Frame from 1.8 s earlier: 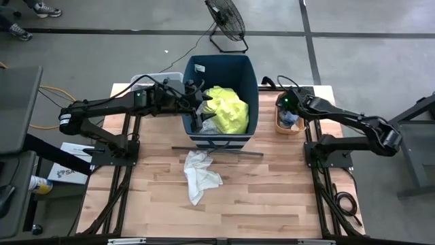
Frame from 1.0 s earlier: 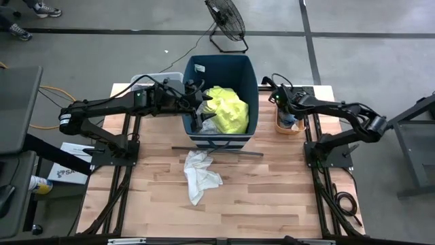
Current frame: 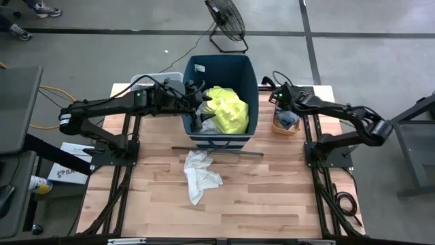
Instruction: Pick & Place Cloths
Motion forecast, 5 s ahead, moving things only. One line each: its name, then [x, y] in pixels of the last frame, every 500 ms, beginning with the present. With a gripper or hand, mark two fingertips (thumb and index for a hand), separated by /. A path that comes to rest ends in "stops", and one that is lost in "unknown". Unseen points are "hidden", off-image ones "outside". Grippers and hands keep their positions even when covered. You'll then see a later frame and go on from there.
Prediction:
robot's right gripper: [282, 102]/[282, 102] [284, 110]/[284, 110] [290, 118]/[290, 118] [290, 119]/[290, 119] [285, 120]/[285, 120] [288, 116]/[288, 116] [286, 114]/[286, 114] [277, 119]/[277, 119] [270, 133]/[270, 133] [276, 135]/[276, 135] [276, 137]/[276, 137]

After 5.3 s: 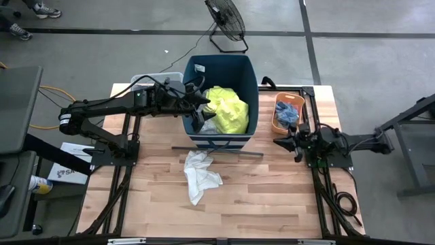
robot's left gripper: [210, 101]/[216, 114] [210, 102]/[215, 114] [206, 106]/[212, 118] [197, 130]/[201, 143] [193, 137]/[196, 153] [189, 110]/[196, 124] [192, 110]/[199, 125] [196, 109]/[203, 125] [202, 129]/[205, 147] [191, 149]/[191, 167] [182, 165]/[180, 182]

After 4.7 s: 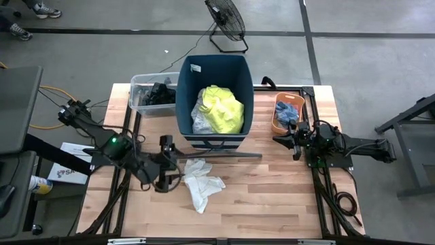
white cloth: [201, 183] [201, 183] [201, 183] [201, 183] [202, 184] [205, 185] [208, 186] [209, 195] [213, 199] [210, 191] [215, 160]
robot's left gripper: [187, 156]/[186, 174] [183, 170]/[180, 186] [190, 178]/[187, 194] [187, 168]/[188, 182] [190, 170]/[191, 184] [198, 173]/[198, 187] [200, 180]/[200, 189] [202, 189]/[202, 190] [204, 193]/[204, 194] [203, 188]/[203, 189] [206, 158]/[206, 159]

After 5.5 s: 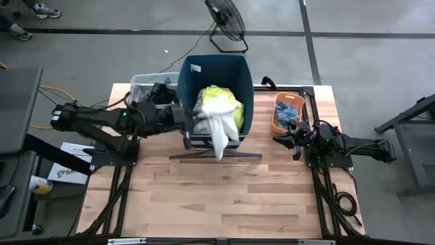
white cloth: [220, 122] [199, 106] [178, 91] [164, 86] [160, 96] stops
human hand: outside outside outside outside outside outside outside [153, 235]/[152, 210] [153, 237]/[151, 211] [147, 240]/[145, 216] [120, 244]/[123, 238]
robot's left gripper: [210, 114]/[210, 115] [174, 68]/[175, 68] [154, 63]/[155, 63] [144, 77]/[144, 77] [146, 78]/[146, 78] [157, 84]/[158, 84] [155, 90]/[156, 90] [159, 95]/[159, 95] [164, 99]/[164, 99] [162, 95]/[166, 96] [157, 81]/[166, 84]

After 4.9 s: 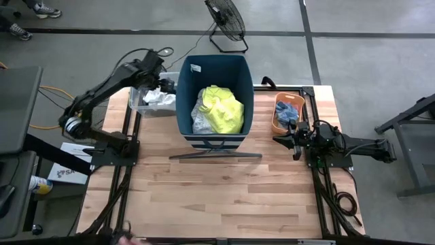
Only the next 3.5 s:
robot's left gripper: [156, 84]/[165, 86] [171, 86]/[175, 94] [175, 128]/[175, 132] [168, 141]/[168, 142] [167, 150]/[167, 150] stops

